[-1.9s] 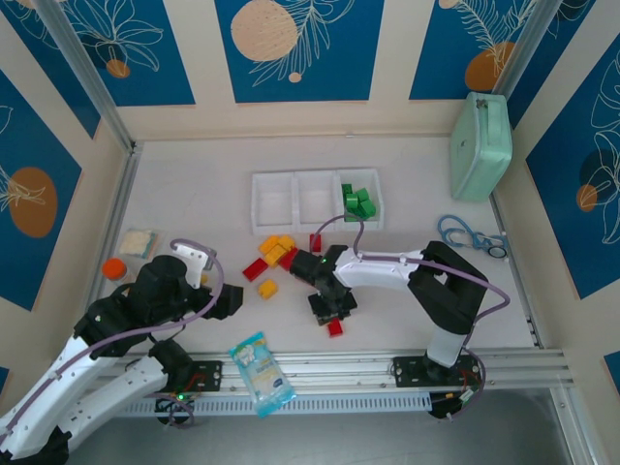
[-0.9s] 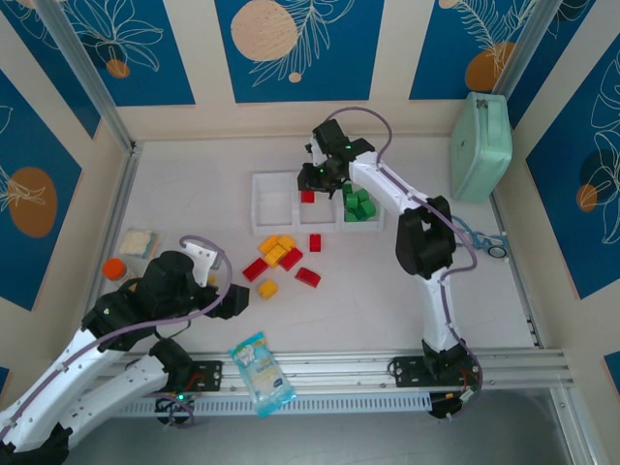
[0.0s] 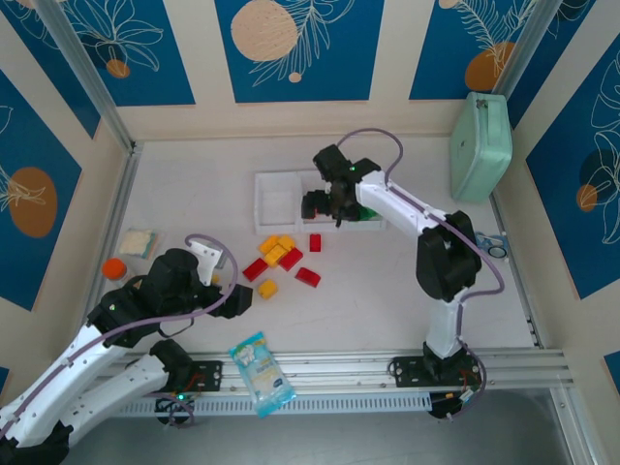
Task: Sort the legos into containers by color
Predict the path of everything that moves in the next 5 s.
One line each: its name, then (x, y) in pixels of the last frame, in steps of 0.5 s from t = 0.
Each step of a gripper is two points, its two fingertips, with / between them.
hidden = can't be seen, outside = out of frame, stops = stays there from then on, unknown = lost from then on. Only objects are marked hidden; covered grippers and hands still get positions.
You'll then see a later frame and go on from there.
red lego brick: (315, 242) (315, 242) (315, 243) (315, 237) (308, 205) (315, 205) (323, 209) (329, 214) stops
robot's right gripper: (311, 216)/(342, 217) (310, 238)/(334, 239) (312, 239)/(326, 239) (312, 242)/(321, 241) (304, 191)/(314, 190) (314, 196)/(323, 195) (306, 197)/(332, 193) (293, 227)/(322, 214) (304, 296)/(318, 270) (303, 289)/(313, 266) (304, 279)/(309, 268)

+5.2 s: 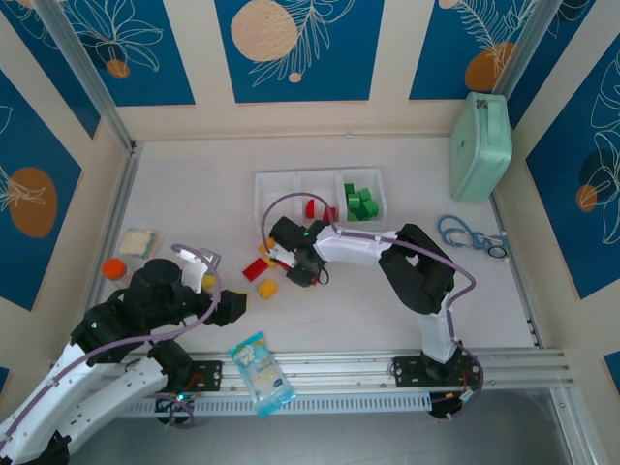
red lego brick: (307, 276) (313, 230) (313, 201) hidden (320, 197) stops
red lego brick: (255, 269) (255, 269) (255, 269) (255, 269) (255, 269) hidden hidden hidden (247, 270) (273, 245) (306, 214)
robot's left gripper: (219, 279)/(248, 294) (218, 277)/(248, 291) (218, 277)/(248, 291) (219, 278)/(250, 291) (225, 282)/(258, 294) (238, 272)/(268, 282) (245, 262)/(267, 270) (243, 265)/(262, 271) (246, 266)/(255, 268) (248, 229)/(257, 228) (294, 192)/(302, 191)
robot's right gripper: (304, 277)/(308, 269) (307, 228)/(314, 222) (309, 198)/(317, 195) (308, 203)/(332, 192) (325, 211)/(358, 200) (363, 233)/(396, 231) (367, 234)/(399, 234) (366, 239)/(397, 240) (365, 237)/(396, 239) (365, 231)/(396, 235) (377, 232)/(409, 238)

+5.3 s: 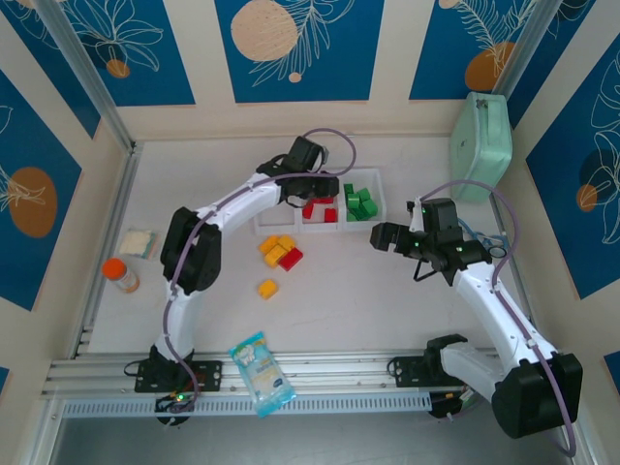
red lego brick: (325, 195) (321, 201) (316, 208) (315, 209) stops
red lego brick: (291, 259) (291, 259) (291, 259) (291, 259) (294, 261) (307, 270) (307, 270) (307, 270) (306, 267) (317, 215) (321, 197)
robot's left gripper: (322, 189)/(333, 189) (306, 193)/(333, 191) (291, 233)/(319, 239) (293, 258)/(319, 266) (295, 255)/(319, 261) (307, 264)/(333, 272) (288, 257)/(312, 269) (297, 265)/(313, 272) (300, 263)/(309, 266) (315, 196)/(325, 197) (311, 189)/(331, 190)

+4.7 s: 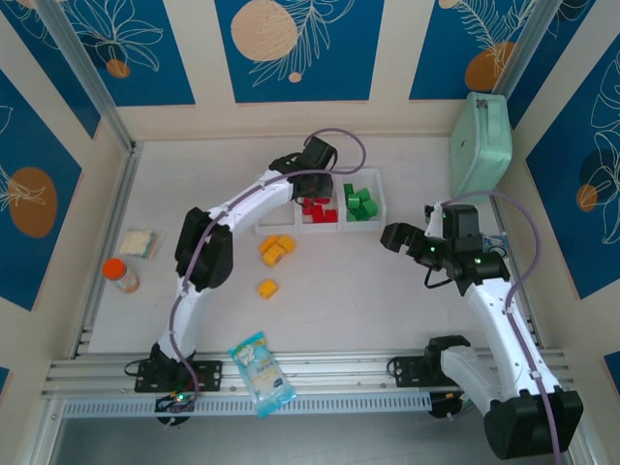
yellow lego brick: (267, 289) (267, 289) (267, 289) (267, 289) (267, 289) hidden hidden hidden hidden (281, 212) (281, 212)
robot's left gripper: (316, 188)/(325, 189) (299, 193)/(331, 196) (255, 233)/(289, 239) (250, 270)/(278, 278) (261, 286)/(279, 293) (264, 289)/(273, 293) (261, 267)/(271, 270) (260, 211)/(270, 211) (270, 208)/(283, 208) (253, 225)/(280, 226) (258, 254)/(280, 258)
robot's right gripper: (386, 236)/(415, 248) (383, 241)/(411, 252) (373, 243)/(401, 253) (355, 238)/(384, 246) (361, 236)/(391, 244) (359, 230)/(389, 238) (362, 229)/(392, 237) (370, 235)/(401, 242) (374, 240)/(404, 248) (373, 244)/(403, 253) (362, 245)/(392, 255)

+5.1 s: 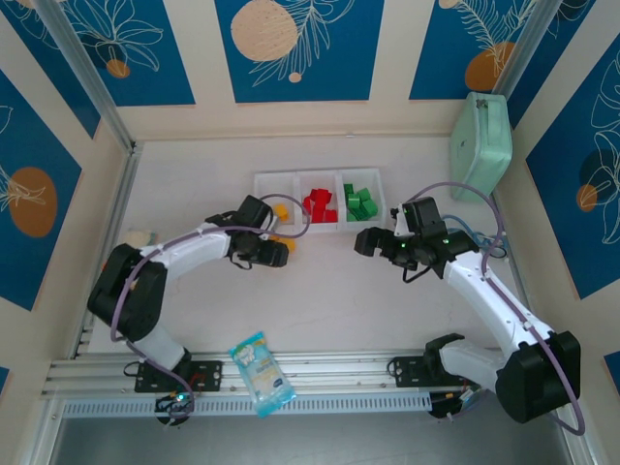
yellow lego brick: hidden (279, 256) (283, 257) hidden hidden (280, 196) stops
robot's left gripper: (262, 256)/(282, 260) (274, 257)/(288, 260) (278, 257)/(287, 259) (277, 213)/(287, 214) (279, 191)/(288, 192) (279, 189)/(288, 189) (266, 194)/(286, 192) (254, 232)/(280, 232) (278, 239)/(307, 245) (282, 242)/(308, 248) (290, 239)/(304, 243)
robot's right gripper: (360, 246)/(390, 255) (361, 246)/(391, 255) (361, 246)/(392, 255) (363, 246)/(394, 254) (372, 248)/(404, 256) (376, 252)/(408, 260) (373, 254)/(405, 261) (363, 252)/(395, 258) (364, 255)/(396, 259) (370, 255)/(403, 260) (373, 254)/(406, 260)

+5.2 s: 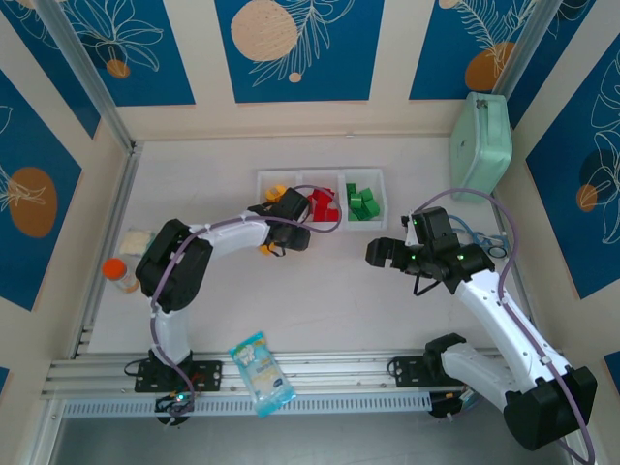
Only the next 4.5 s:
yellow lego brick: (268, 244) (268, 244) (268, 244) (268, 244) (268, 244) (268, 244) hidden (270, 246) (278, 254) hidden
robot's left gripper: (292, 239)/(303, 242) (283, 222)/(294, 224) (267, 196)/(276, 198) (275, 194)/(285, 196) (263, 196)/(291, 201) (246, 247)/(277, 253) (258, 249)/(285, 257) (261, 246)/(278, 251) (268, 250)/(277, 253) (270, 236)/(279, 238)

